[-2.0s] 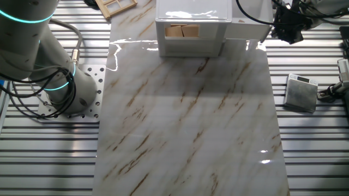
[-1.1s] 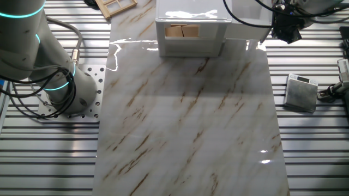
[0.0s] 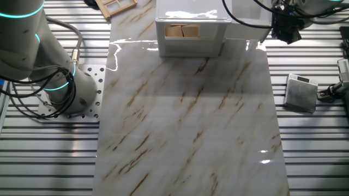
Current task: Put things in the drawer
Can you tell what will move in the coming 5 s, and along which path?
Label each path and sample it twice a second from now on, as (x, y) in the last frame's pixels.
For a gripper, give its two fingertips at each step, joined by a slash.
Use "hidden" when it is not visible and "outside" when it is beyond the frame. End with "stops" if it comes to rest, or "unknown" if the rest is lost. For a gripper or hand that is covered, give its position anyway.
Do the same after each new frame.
white plastic drawer: (238, 16) (238, 16) (238, 16) (238, 16) (237, 16) (233, 16) (230, 16) (225, 16) (220, 16) (216, 16) (212, 16)
gripper: (273, 36)/(273, 36) (274, 35)/(274, 35) (277, 31)/(277, 31) (276, 28)/(276, 28) (272, 29)/(272, 29) (266, 30)/(266, 30) (263, 30)/(263, 30) (257, 31)/(257, 31) (253, 30)/(253, 30) (247, 31)/(247, 31) (244, 32)/(244, 32)

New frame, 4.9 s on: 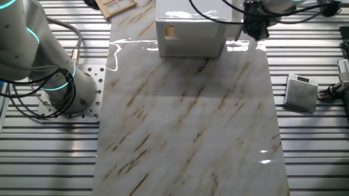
white plastic drawer: (212, 16) (211, 16) (210, 16) (210, 16) (210, 16) (210, 16) (210, 16) (210, 16) (210, 16) (206, 16) (202, 16)
gripper: (245, 32)/(245, 32) (243, 33)/(243, 33) (243, 33)/(243, 33) (244, 33)/(244, 33) (243, 33)/(243, 33) (243, 33)/(243, 33) (245, 31)/(245, 31) (247, 30)/(247, 30) (244, 28)/(244, 28) (240, 29)/(240, 29) (237, 29)/(237, 29)

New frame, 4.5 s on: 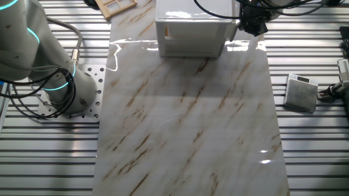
white plastic drawer: (206, 16) (202, 16) (199, 16) stops
gripper: (240, 29)/(240, 29) (237, 29)/(237, 29) (233, 30)/(233, 30) (232, 30)/(232, 30) (233, 30)/(233, 30) (235, 34)/(235, 34) (235, 40)/(235, 40) (231, 44)/(231, 44) (231, 44)/(231, 44) (232, 51)/(232, 51) (232, 72)/(232, 72)

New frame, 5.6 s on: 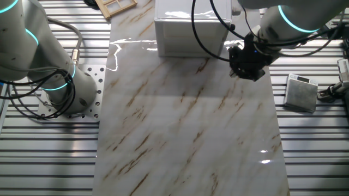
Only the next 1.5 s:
gripper: (232, 75)/(232, 75) (232, 78)/(232, 78) (231, 97)/(231, 97) (229, 103)/(229, 103)

